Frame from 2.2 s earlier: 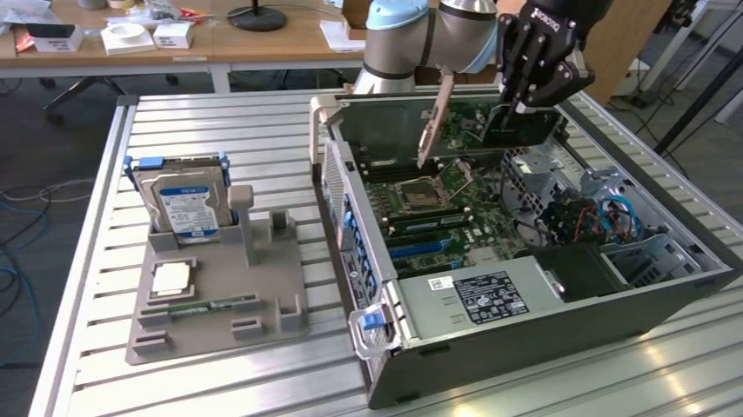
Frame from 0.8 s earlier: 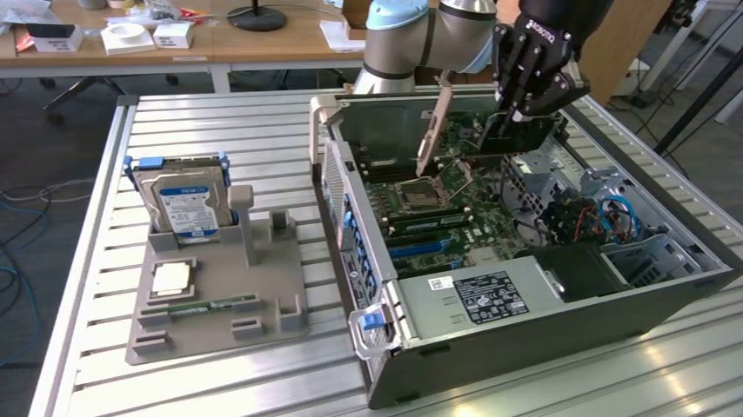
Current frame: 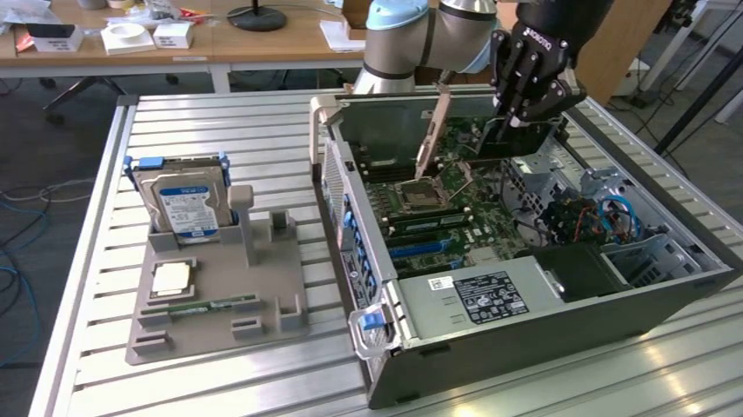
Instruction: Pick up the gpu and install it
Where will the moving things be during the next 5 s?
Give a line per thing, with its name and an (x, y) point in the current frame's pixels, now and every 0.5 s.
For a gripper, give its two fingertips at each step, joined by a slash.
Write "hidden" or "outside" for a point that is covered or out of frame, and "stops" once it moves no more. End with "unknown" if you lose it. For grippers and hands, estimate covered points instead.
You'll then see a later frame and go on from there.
graphics card with metal bracket: (479, 138) (478, 141) (476, 145) (475, 148) (473, 151) (472, 154) (471, 157) (470, 160) (468, 162) stops
gripper: (493, 129)/(500, 137) (492, 132)/(499, 140) (491, 135)/(498, 143) (490, 138)/(496, 147) (488, 141)/(495, 150) (487, 144)/(494, 153) (486, 147)/(493, 156) (485, 150)/(492, 159) (484, 153)/(490, 162) stops

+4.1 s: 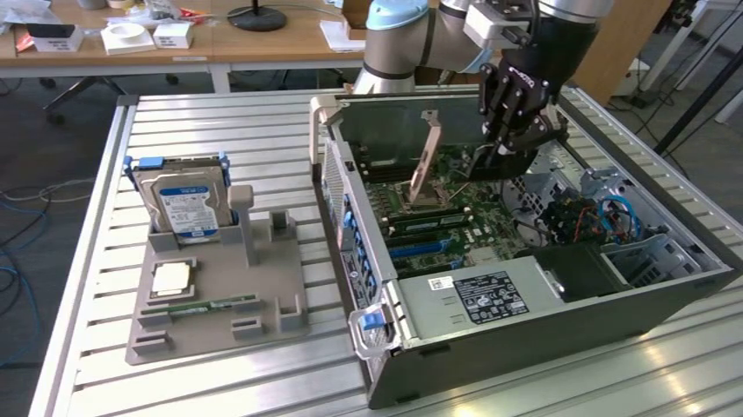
graphics card with metal bracket: (468, 162) (467, 164) (466, 167) (465, 169) (464, 171) (463, 172) (461, 176) (458, 180) (456, 181) stops
gripper: (484, 154)/(490, 162) (483, 157)/(489, 165) (481, 159)/(488, 168) (480, 162)/(487, 170) (480, 163)/(486, 172) (479, 164)/(486, 172) (477, 167)/(483, 176) (475, 172)/(481, 181) (473, 175)/(479, 184) stops

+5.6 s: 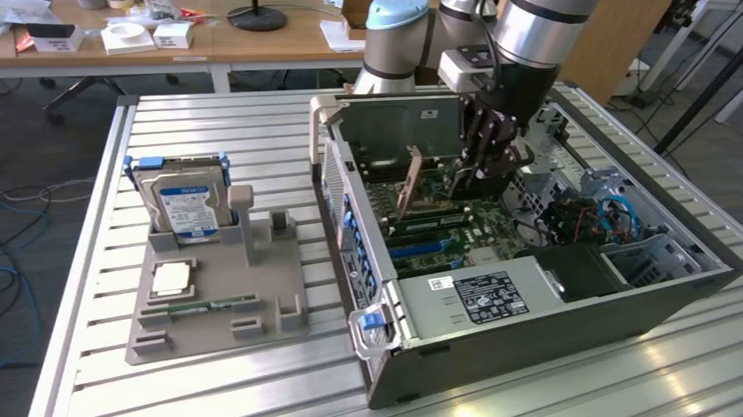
graphics card with metal bracket: (449, 184) (448, 186) (446, 189) (444, 191) (443, 193) (443, 195) (442, 198) stops
gripper: (465, 176)/(470, 184) (462, 179)/(468, 187) (462, 180)/(467, 188) (460, 184)/(465, 192) (459, 185)/(465, 193) (459, 188)/(465, 196) (459, 191)/(464, 199) stops

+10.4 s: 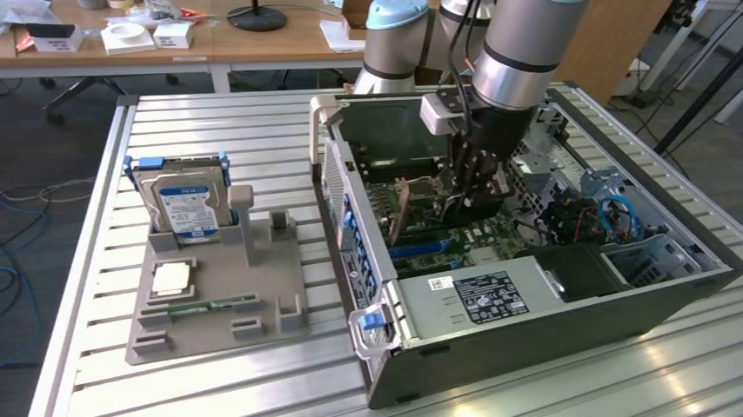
graphics card with metal bracket: (438, 208) (436, 209) (435, 210) (434, 211) (432, 211) (430, 212) (428, 213) stops
gripper: (455, 202)/(460, 211) (453, 203)/(458, 211) (453, 204)/(458, 213) (452, 205)/(457, 213) (450, 205)/(455, 214) (448, 206)/(453, 214) (445, 206)/(450, 215) (444, 208)/(449, 216) stops

